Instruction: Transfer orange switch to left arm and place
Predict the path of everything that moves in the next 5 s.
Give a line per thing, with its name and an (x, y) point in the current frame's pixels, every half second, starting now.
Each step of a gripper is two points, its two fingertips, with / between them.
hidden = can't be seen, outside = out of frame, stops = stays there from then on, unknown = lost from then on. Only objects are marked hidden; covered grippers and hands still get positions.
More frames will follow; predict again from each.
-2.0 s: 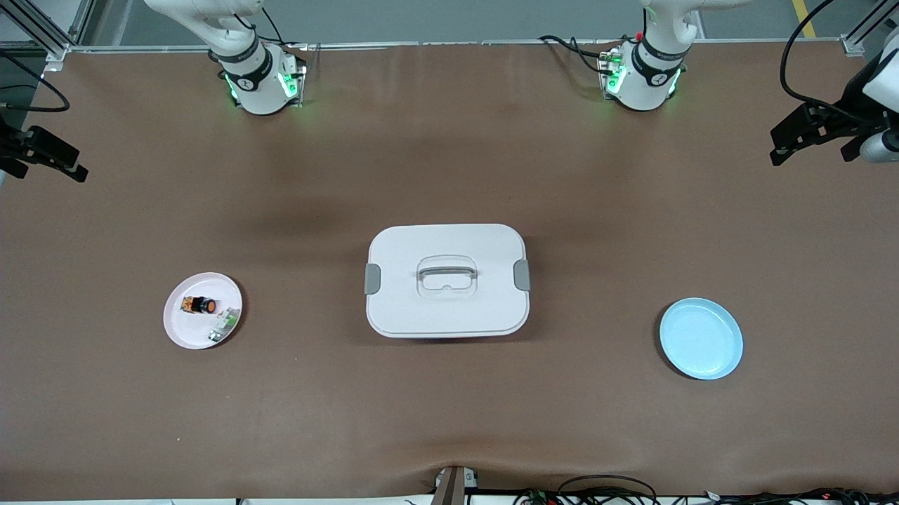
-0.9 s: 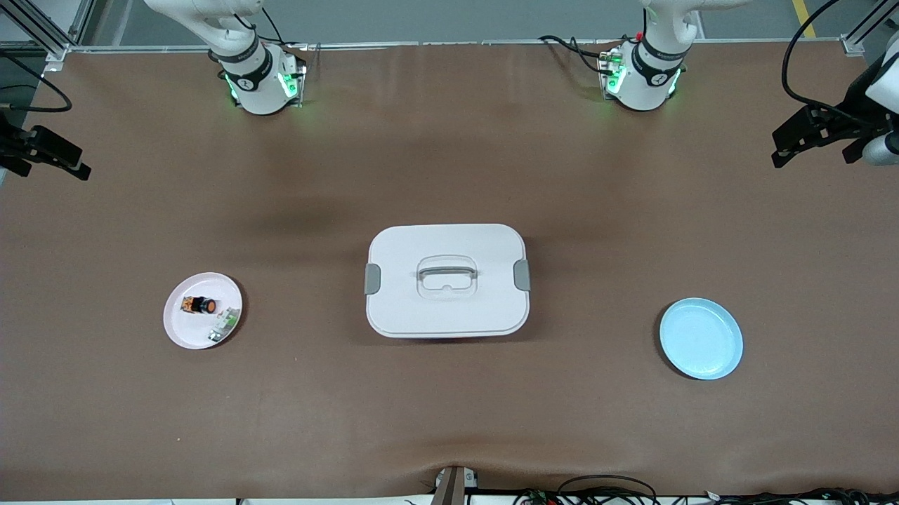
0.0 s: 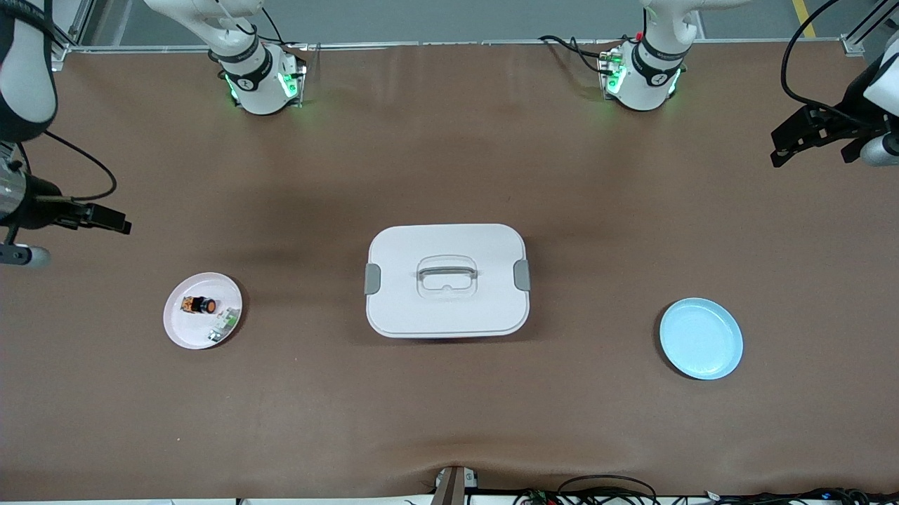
orange and black switch: (198, 304) (198, 304) (198, 304) (198, 304) (198, 304) (198, 304) (198, 303) (195, 295) (192, 287) (201, 277) (234, 264)
robot's left gripper: (776, 162)/(841, 158) (774, 163)/(838, 159) (772, 163)/(836, 159) (770, 159)/(834, 155) (769, 147)/(832, 143) (768, 140)/(832, 135) (768, 142)/(832, 137) (766, 145)/(829, 141) (765, 153)/(828, 148) (761, 169)/(822, 165) (752, 180)/(811, 177)
robot's right gripper: (78, 223)/(126, 228) (110, 260)/(153, 265) (145, 279)/(184, 284) (163, 291)/(198, 298) (177, 296)/(211, 302) (173, 303)/(207, 307) (178, 303)/(212, 306) (188, 302)/(213, 305) (187, 297)/(212, 297) (181, 274)/(202, 272) (230, 257)/(241, 260)

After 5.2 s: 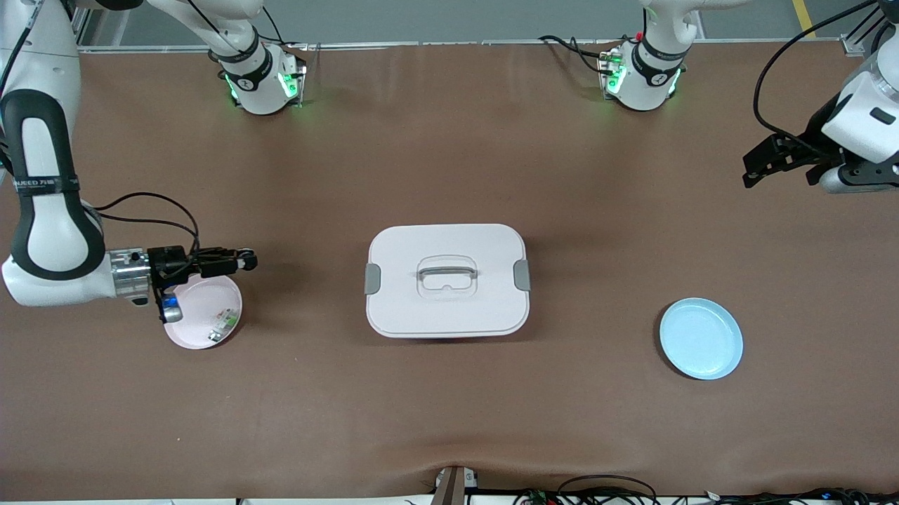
orange and black switch: (246, 260) (277, 258) (320, 259) (366, 260) (408, 255) (439, 242) (460, 236) stops
robot's left gripper: (749, 183)/(807, 180) (724, 193)/(777, 192) (719, 182)/(771, 182) (692, 178)/(745, 181) (637, 190)/(688, 196) (569, 217)/(618, 217) (502, 215)/(551, 213) (459, 216)/(508, 219) (449, 224)/(496, 227) (448, 226)/(476, 229) (450, 226)/(468, 229)
robot's right gripper: (247, 252)/(255, 259) (284, 246)/(289, 264) (321, 251)/(324, 279) (372, 253)/(373, 286) (418, 237)/(418, 274) (463, 221)/(461, 258) (472, 218)/(470, 256) stops

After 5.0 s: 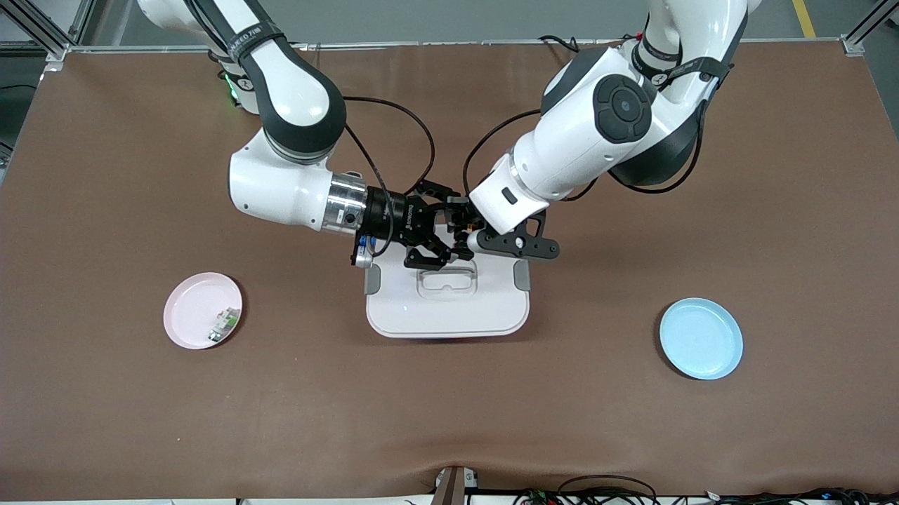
orange and black switch: (462, 237) (475, 246) (487, 254) (553, 270) (620, 283) hidden hidden (716, 331) (714, 336) stops
robot's left gripper: (450, 226)/(468, 229) (453, 228)/(470, 231) (469, 240)/(486, 242) (535, 258)/(553, 257) (610, 271)/(627, 273) (674, 280)/(691, 285) (694, 295)/(709, 303) (708, 314)/(721, 325) (715, 327)/(725, 340) (712, 327)/(720, 340) (715, 335)/(721, 348)
robot's right gripper: (476, 217)/(473, 254) (474, 215)/(471, 256) (461, 219)/(458, 267) (412, 219)/(426, 257) (336, 225)/(365, 246) (249, 243)/(285, 252) (175, 256)/(213, 261) (109, 256)/(152, 258) (71, 255)/(120, 257) (58, 232)/(110, 234) (54, 203)/(108, 205)

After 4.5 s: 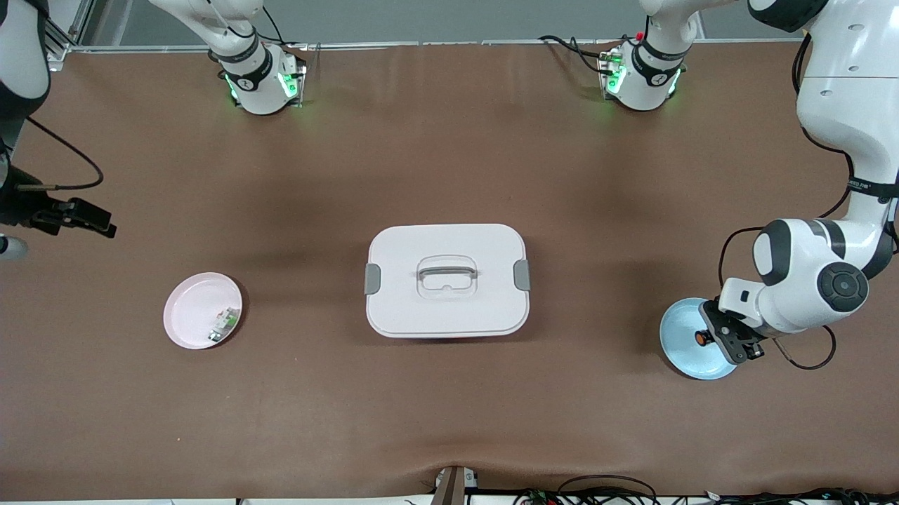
robot's left gripper: (712, 327)/(720, 341) (715, 335)/(721, 348) (713, 334)/(720, 352) (713, 328)/(729, 366) (733, 312)/(761, 351) (743, 282)/(789, 313) (729, 267)/(784, 280) (730, 249)/(788, 248) (761, 223)/(825, 218) (770, 177)/(832, 171) (771, 164)/(834, 158)
robot's right gripper: (60, 229)/(111, 231) (51, 200)/(105, 203) (32, 194)/(89, 197) (32, 194)/(89, 197) (33, 194)/(90, 197) (40, 195)/(97, 197) (38, 196)/(95, 198) (36, 196)/(92, 198) (35, 195)/(92, 197) (29, 172)/(87, 175) (33, 169)/(91, 171)

